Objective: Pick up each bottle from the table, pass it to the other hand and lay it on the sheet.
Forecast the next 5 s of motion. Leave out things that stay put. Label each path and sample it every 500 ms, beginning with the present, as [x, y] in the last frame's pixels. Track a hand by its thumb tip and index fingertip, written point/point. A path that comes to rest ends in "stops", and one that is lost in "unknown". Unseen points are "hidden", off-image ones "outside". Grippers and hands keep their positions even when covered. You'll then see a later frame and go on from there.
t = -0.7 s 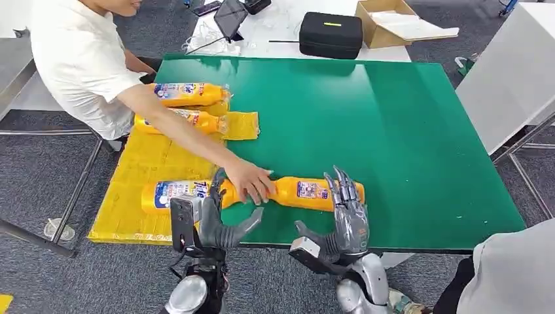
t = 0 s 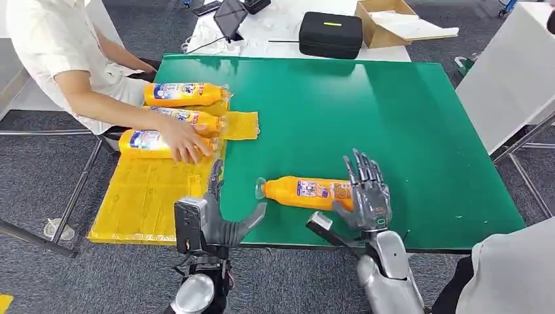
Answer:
orange detergent bottle: [311, 193] [312, 187] [312, 181] [311, 178] [310, 179] [309, 181] [309, 179] [310, 176] [314, 171] [319, 167] [299, 169]
orange detergent bottle: [167, 144] [167, 139] [169, 133] [172, 130] stops
orange detergent bottle: [179, 121] [179, 119] [181, 114] [181, 110] stops
black round disc: hidden [545, 48] [550, 45] [548, 41] [533, 36] [519, 31] [504, 43] [499, 52] hidden hidden hidden
left robot hand: [265, 204]/[219, 160] [270, 205]/[226, 160] [273, 206]/[230, 159] [274, 207]/[232, 159] [275, 208]/[233, 159] [276, 209]/[235, 160] [278, 207]/[237, 159] [280, 206]/[241, 157] [272, 213]/[235, 165] [258, 225]/[222, 179] [253, 229]/[217, 184]
right robot hand: [335, 203]/[345, 157] [331, 192]/[349, 151] [326, 203]/[339, 160] [323, 211]/[331, 167] [325, 208]/[332, 165] [327, 205]/[333, 163] [330, 200]/[339, 160] [332, 195]/[341, 161] [332, 197]/[342, 165] [330, 203]/[345, 169] [312, 209]/[328, 172]
human hand on the left: [207, 128]/[212, 154] [199, 117]/[207, 143] [200, 108]/[210, 130] [195, 96]/[206, 113] [180, 79]/[188, 91] [164, 63]/[170, 69] [162, 60]/[167, 65] stops
human hand on the right: outside [553, 45]/[524, 40] [554, 42]/[531, 34] [548, 40]/[529, 29] [532, 39]/[513, 27] [517, 38]/[496, 24] [500, 49]/[485, 35] [495, 57]/[482, 43] outside outside outside

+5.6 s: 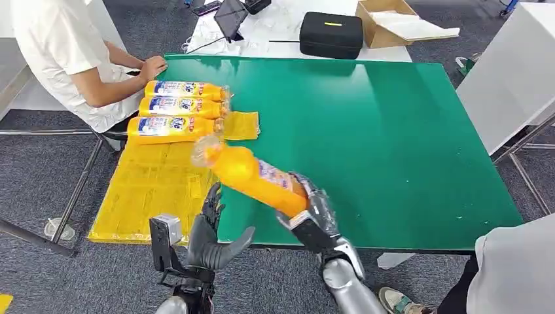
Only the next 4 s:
orange detergent bottle: [257, 179] [222, 188] [218, 188] [214, 186] [200, 184] [187, 182] [190, 191] [199, 197] [203, 197]
left robot hand: [253, 228]/[218, 183] [261, 209]/[217, 176] [246, 197]/[215, 170] [233, 185]/[216, 163] [221, 189]/[197, 163] [208, 194]/[178, 162] [201, 202]/[189, 170] [205, 206]/[209, 172] [211, 206]/[216, 168]
right robot hand: [279, 216]/[290, 173] [257, 227]/[259, 179] [248, 227]/[254, 181] [238, 232]/[251, 177] [269, 231]/[285, 174] [300, 229]/[319, 170] [305, 228]/[323, 168] [291, 223]/[317, 166] [282, 218]/[317, 166]
human hand on the left: [161, 60]/[167, 65] [161, 60]/[167, 65] [161, 60]/[167, 65] [161, 60]/[167, 65] outside outside outside outside [163, 23]/[170, 31]
human hand on the right: outside outside outside outside outside [515, 97]/[494, 112] [495, 107]/[478, 122] [487, 116]/[472, 131] [492, 120]/[478, 134]

